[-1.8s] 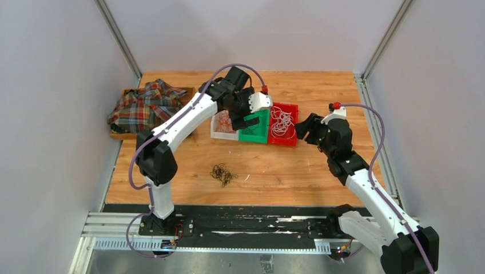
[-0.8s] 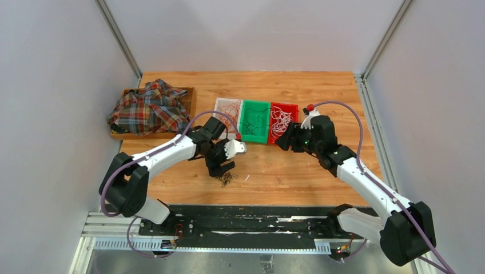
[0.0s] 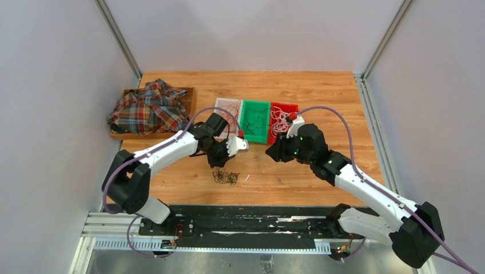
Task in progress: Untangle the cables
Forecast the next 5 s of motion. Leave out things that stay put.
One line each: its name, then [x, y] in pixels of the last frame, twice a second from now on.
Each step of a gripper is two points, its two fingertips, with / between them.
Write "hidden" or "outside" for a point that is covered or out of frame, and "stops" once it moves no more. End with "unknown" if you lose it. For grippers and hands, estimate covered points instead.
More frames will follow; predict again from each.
thin black cable: [225, 176] [221, 170] [225, 160] [227, 163] [227, 164] [227, 165] [249, 175] [257, 179] stops
robot's left gripper: [223, 166]/[223, 166] [222, 158]/[222, 158] [226, 147]/[226, 147] [226, 149]/[226, 149] [228, 146]/[228, 146] [231, 135]/[231, 135] [227, 118]/[227, 118] [220, 142]/[227, 155] [236, 150]/[244, 161] [245, 150]/[253, 159] [248, 159]/[248, 159]
robot's right gripper: [266, 151]/[272, 150] [242, 167]/[252, 159] [230, 159]/[239, 149] [227, 151]/[236, 143] [223, 147]/[233, 140] [225, 148]/[233, 143] [236, 159]/[243, 155] [251, 149]/[261, 146] [272, 151]/[283, 150] stops

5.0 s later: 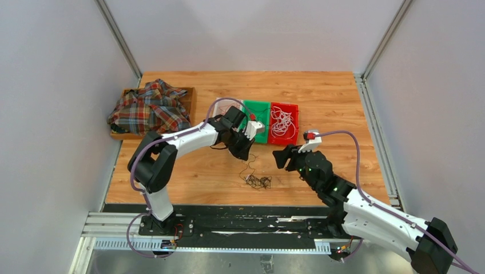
thin black cable: [257, 179] [247, 174] [241, 171] [241, 171] [240, 167] [243, 167] [241, 158] [236, 150] [230, 147] [228, 143] [229, 134]
robot's left gripper: [248, 159]/[248, 159] [246, 145]/[246, 145] [244, 146]/[244, 146] [244, 146]/[244, 146] [249, 142]/[249, 142] [245, 117]/[245, 117] [234, 106]/[234, 106] [216, 87]/[216, 87] [215, 98]/[215, 98] [223, 95]/[223, 95] [216, 68]/[216, 68]
robot's right gripper: [274, 151]/[286, 149] [260, 150]/[273, 146] [251, 152]/[263, 145] [242, 149]/[255, 143] [232, 142]/[244, 137] [231, 145]/[240, 141] [239, 154]/[248, 151] [242, 154]/[251, 150] [238, 151]/[250, 145] [221, 144]/[232, 137] [225, 157]/[236, 149]

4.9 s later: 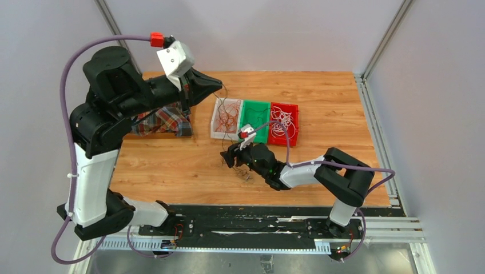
thin black cable: [230, 141] [224, 117] [209, 94] [191, 79] [160, 81] [161, 85] [187, 89] [192, 90] [183, 86] [155, 80] [114, 76]
robot's left gripper: [222, 84]/[222, 84] [197, 57]/[197, 57] outside outside outside outside outside [156, 7]/[156, 7] outside outside outside
robot's right gripper: [221, 152]/[232, 145] [237, 165]/[248, 159] [239, 166]/[252, 159] [244, 172]/[257, 165] [239, 167]/[252, 159] [207, 159]/[218, 142] [203, 160]/[213, 146] [213, 156]/[221, 148] [213, 159]/[217, 155] [223, 170]/[227, 166] [243, 174]/[244, 173]

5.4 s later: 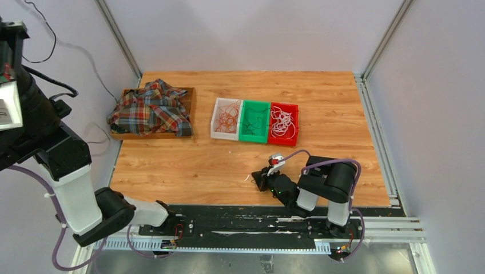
thin black cable: [83, 70] [149, 84] [198, 97] [191, 135] [221, 121] [238, 103] [248, 79] [258, 79] [256, 97] [253, 117] [255, 127]
robot's left gripper: outside [150, 0]/[150, 0] [182, 46]/[182, 46] [188, 59]/[188, 59] [217, 76]/[217, 76] [237, 43]/[237, 43] [247, 22]/[247, 22] [259, 17]/[259, 17] [259, 62]/[259, 62] [251, 71]/[251, 71] [258, 92]/[258, 92]
robot's right gripper: [251, 173]/[252, 172] [239, 156]/[239, 155] [245, 115]/[246, 114] [237, 118]/[253, 111] [243, 116]/[258, 111] [270, 108]/[283, 106] [276, 113]/[289, 112] [280, 117]/[293, 116] [286, 118]/[298, 118] [289, 118]/[301, 118] [291, 120]/[302, 121]

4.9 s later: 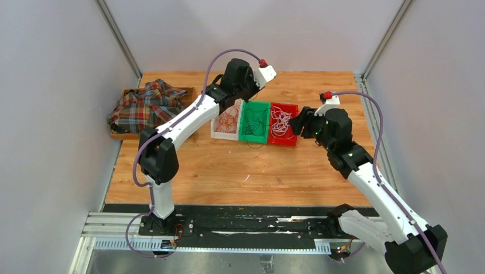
robot's left gripper: [255, 88]/[255, 88] [260, 103]/[260, 103] [253, 104]/[262, 117] [250, 102]/[259, 120] [253, 117]/[260, 131] [257, 115]/[262, 121] [259, 115]/[259, 115] [247, 107]/[247, 107] [246, 105]/[247, 105] [239, 102]/[253, 113] [178, 96]/[198, 104]
robot's right gripper: [291, 120]/[302, 120] [292, 121]/[304, 121] [291, 123]/[301, 124] [282, 118]/[292, 120] [271, 108]/[277, 112] [255, 107]/[260, 112] [254, 103]/[259, 109] [266, 109]/[270, 116] [283, 112]/[290, 119] [293, 118]/[304, 126] [324, 127]/[345, 135]

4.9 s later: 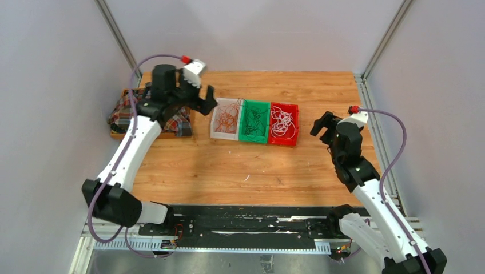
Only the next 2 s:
robot's left gripper: [200, 92]/[218, 103] [174, 132]/[193, 137] [176, 137]/[195, 143] [174, 131]/[194, 136] [174, 131]/[194, 135]
robot's right gripper: [317, 120]/[337, 128] [331, 134]/[353, 141] [330, 143]/[351, 148] [324, 138]/[345, 140] [323, 137]/[344, 140]

